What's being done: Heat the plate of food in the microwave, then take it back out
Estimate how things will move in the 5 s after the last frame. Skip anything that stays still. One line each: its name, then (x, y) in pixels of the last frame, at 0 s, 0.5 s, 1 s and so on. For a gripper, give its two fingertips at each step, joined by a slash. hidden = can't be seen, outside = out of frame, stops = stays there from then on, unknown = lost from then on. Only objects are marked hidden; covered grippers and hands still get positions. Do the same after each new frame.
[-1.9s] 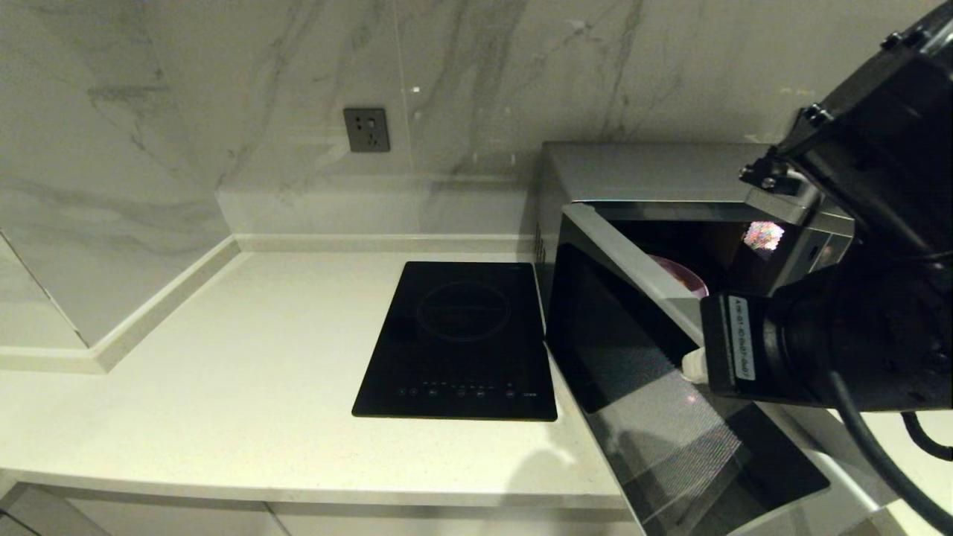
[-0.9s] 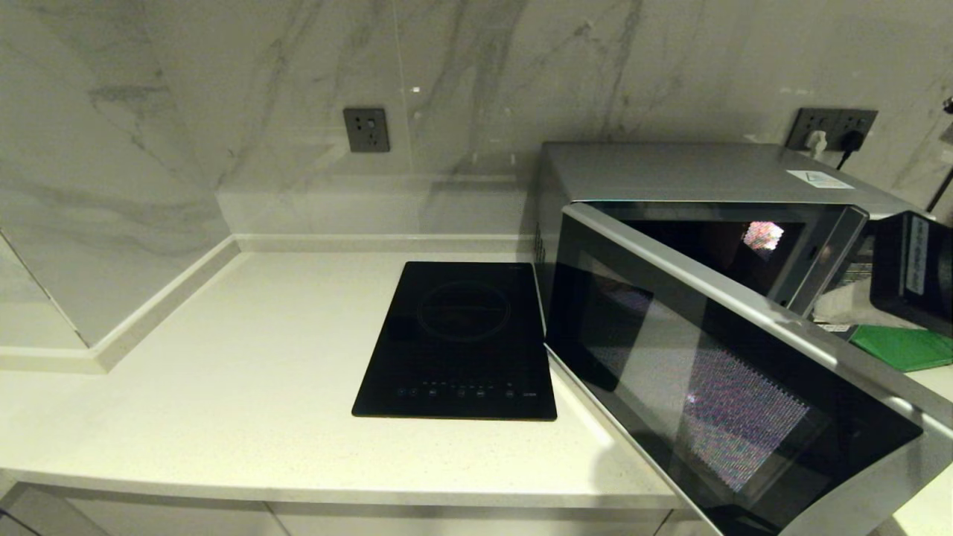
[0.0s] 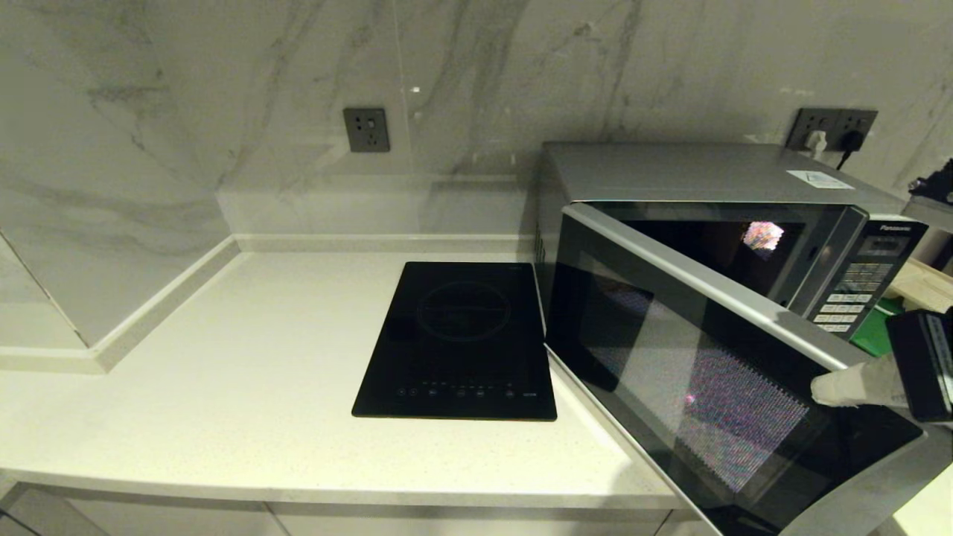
microwave door with dark glass and silver handle: (716, 372) (726, 357) (726, 319) (720, 300) (714, 290) (711, 287) (708, 284) stops
robot's right gripper: (822, 387)/(824, 388) (806, 331)/(809, 332) (797, 315)/(800, 316) (863, 290)/(866, 292) (881, 264)/(883, 265) (857, 244)/(859, 245) (847, 238)/(849, 240) (839, 228)/(840, 229) (850, 250)/(852, 251) outside outside

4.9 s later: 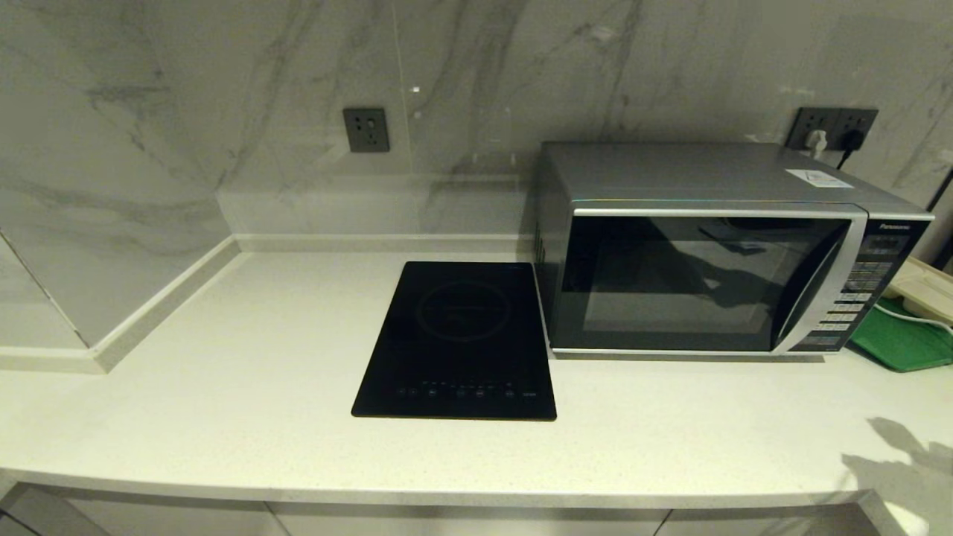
robot's right gripper: outside (938, 375)/(939, 376) (880, 370)/(880, 372) (846, 361)/(846, 363) (832, 363)/(833, 364) (830, 359)/(830, 360) (830, 353)/(830, 354) (827, 354)/(827, 355) (822, 350)/(822, 350) (822, 345)/(822, 346) (850, 367)/(851, 368)

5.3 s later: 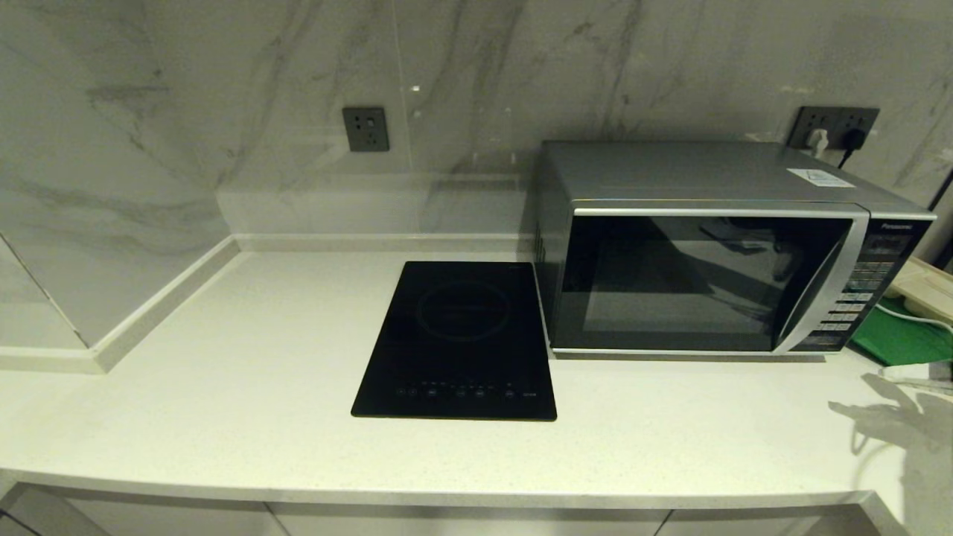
robot's right gripper: (879, 377)/(880, 378) (914, 339)/(915, 340) (896, 251)/(898, 252) outside outside outside outside outside outside outside outside

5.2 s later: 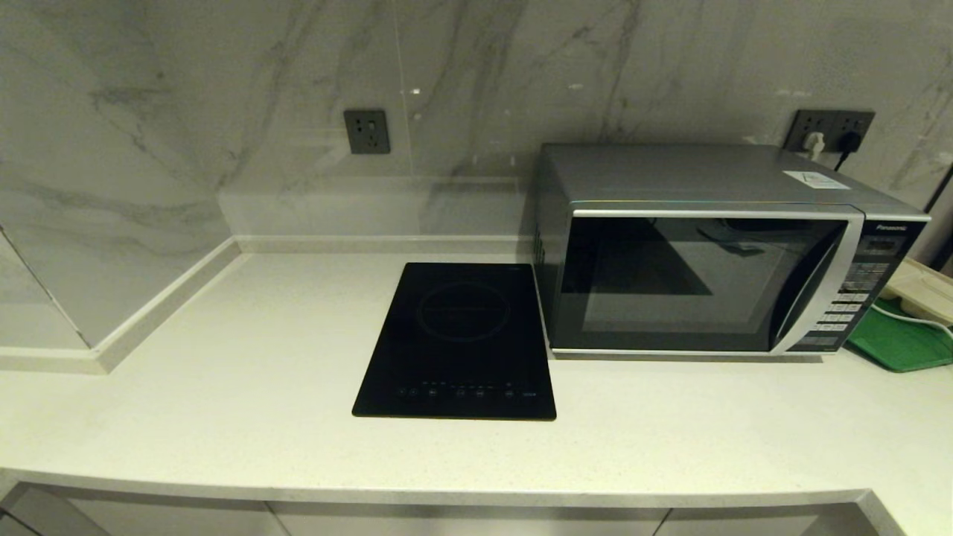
robot's right gripper: outside outside outside (906, 314)/(909, 314) (830, 322)/(859, 324) (788, 307)/(858, 315) (787, 303)/(868, 312) (793, 301)/(875, 312) (798, 307)/(880, 320) (815, 296)/(898, 312) (823, 296)/(908, 314)

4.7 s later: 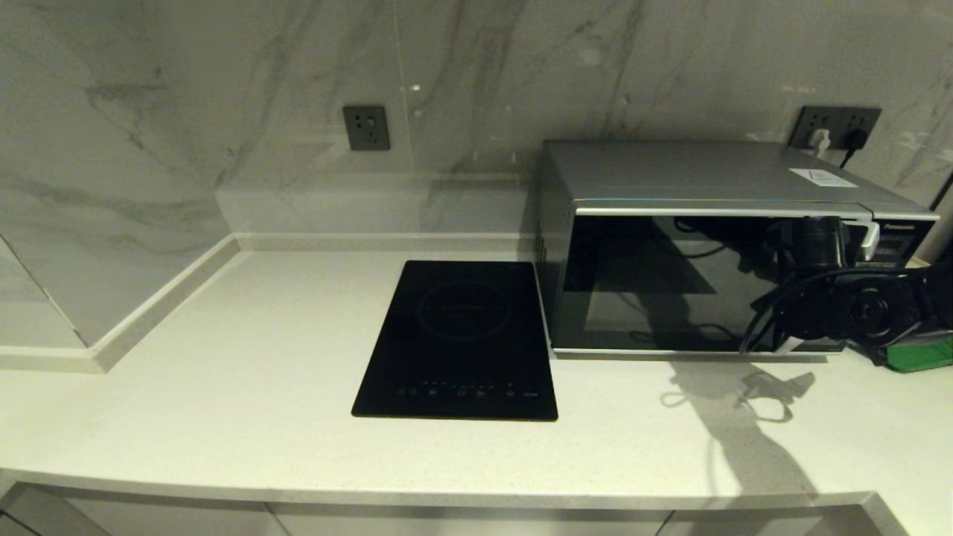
microwave door with dark glass and silver handle: (703, 283) (707, 286) (712, 289) (716, 292) (716, 292) (716, 292) (716, 292) (716, 292) (716, 292) (718, 295) (728, 315)
robot's right gripper: (821, 296)/(905, 313) (825, 297)/(910, 316) (838, 305)/(928, 327) (829, 319)/(924, 341) (753, 322)/(814, 329) (864, 258)/(867, 259) (851, 188)/(853, 189) (805, 203)/(807, 204) (785, 205)/(787, 206) (781, 213)/(783, 214) (809, 235)/(811, 236)

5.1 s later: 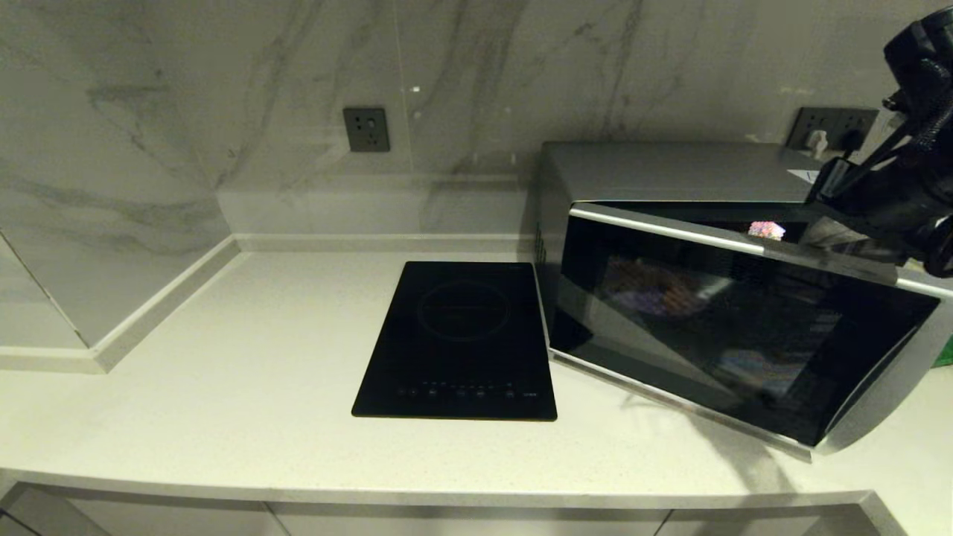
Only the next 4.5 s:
microwave door with dark glass and silver handle: (730, 317) (728, 343) (703, 363) (644, 374) (585, 386) (584, 386) (582, 386) (596, 389) (615, 393) (616, 393)
robot's right gripper: (814, 238)/(816, 239) (866, 252)/(869, 254) (921, 371)/(924, 372) (932, 471)/(934, 471) (790, 409)/(792, 409) (628, 373)/(630, 373) (612, 389)/(614, 389) (639, 371)/(641, 370) (708, 337)/(711, 338) (749, 293)/(783, 331)

